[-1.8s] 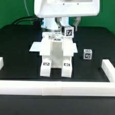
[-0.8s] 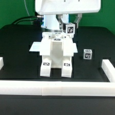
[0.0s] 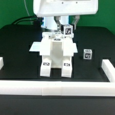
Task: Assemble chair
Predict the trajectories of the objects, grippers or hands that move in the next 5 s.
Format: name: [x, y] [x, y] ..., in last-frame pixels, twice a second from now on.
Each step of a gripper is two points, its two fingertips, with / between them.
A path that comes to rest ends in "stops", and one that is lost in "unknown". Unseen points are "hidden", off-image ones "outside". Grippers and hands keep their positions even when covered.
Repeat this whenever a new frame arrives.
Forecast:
white tagged cube nut: [67, 30] [68, 31] [69, 31] [69, 33] [68, 34] [68, 34] [68, 34] [69, 34] [69, 35] [70, 35] [71, 35]
gripper: [62, 30]/[70, 30] [63, 31]/[71, 30] [65, 31]/[73, 30] [64, 33]/[72, 32] [63, 34]/[71, 34] [63, 34]/[71, 34] [63, 34]/[71, 34] [62, 34]/[71, 34] [66, 34]/[72, 35] [67, 34]/[71, 35] [67, 34]/[73, 36]

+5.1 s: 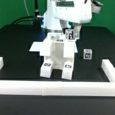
gripper: [66, 34]/[74, 37] [63, 34]/[78, 36] [59, 36]/[80, 36] [60, 37]/[78, 37] [65, 37]/[73, 37] [65, 37]/[72, 38] [66, 37]/[71, 38] [67, 37]/[72, 39] [65, 36]/[80, 38] [61, 37]/[81, 38] [61, 38]/[81, 37]

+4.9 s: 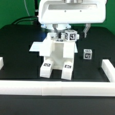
white tagged cube nut: [71, 36] [72, 36] [72, 36] [71, 36] [72, 36] [74, 36] [74, 36] stops
white chair assembly: [58, 54] [59, 54] [59, 54] [59, 54] [60, 54] [62, 54] [62, 54] [62, 54] [62, 54] [62, 54] [63, 55]
gripper: [61, 38]/[81, 38] [65, 38]/[77, 38] [67, 38]/[75, 38] [67, 37]/[75, 38] [68, 38]/[76, 39] [71, 38]/[76, 39] [68, 37]/[83, 40] [66, 37]/[85, 39] [65, 38]/[85, 38] [68, 38]/[81, 38] [70, 38]/[79, 38]

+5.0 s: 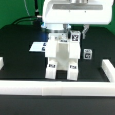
white tagged cube nut: [75, 37] [76, 37] [77, 37] [79, 37] stops
white chair assembly: [63, 55] [64, 55] [65, 55] [67, 55] [67, 55] [67, 55] [67, 55] [67, 55] [67, 55] [68, 55] [68, 55]
gripper: [70, 38]/[79, 38] [71, 38]/[80, 39] [72, 38]/[80, 39] [74, 38]/[80, 39] [70, 38]/[87, 40] [70, 38]/[91, 39] [69, 40]/[88, 38] [73, 39]/[83, 39] [74, 39]/[83, 39] [74, 39]/[83, 39] [76, 39]/[83, 40]

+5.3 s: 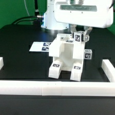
white tagged cube nut: [80, 37] [81, 37] [81, 37] [81, 37] [82, 37] [82, 37] [82, 37] [82, 38] [83, 38] stops
white chair assembly: [68, 55] [68, 56] [68, 56] [68, 56] [69, 55] [70, 54] [72, 54] [73, 53] [76, 52] stops
gripper: [76, 39]/[83, 40] [72, 38]/[86, 40] [69, 39]/[90, 40] [74, 38]/[94, 37] [78, 37]/[88, 37] [78, 37]/[87, 37] [76, 38]/[85, 38] [77, 37]/[86, 39] [78, 38]/[85, 39] [76, 37]/[87, 40] [76, 31]/[95, 32]

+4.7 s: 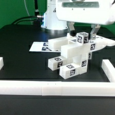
gripper: [75, 36]/[90, 39] [78, 26]/[99, 26] [78, 26]/[99, 26] [76, 21]/[95, 19] [73, 24]/[93, 22] [73, 24]/[89, 23] [64, 19]/[78, 18] [62, 20]/[75, 19] [59, 33]/[72, 31] [61, 34]/[73, 32] [64, 35]/[76, 33]

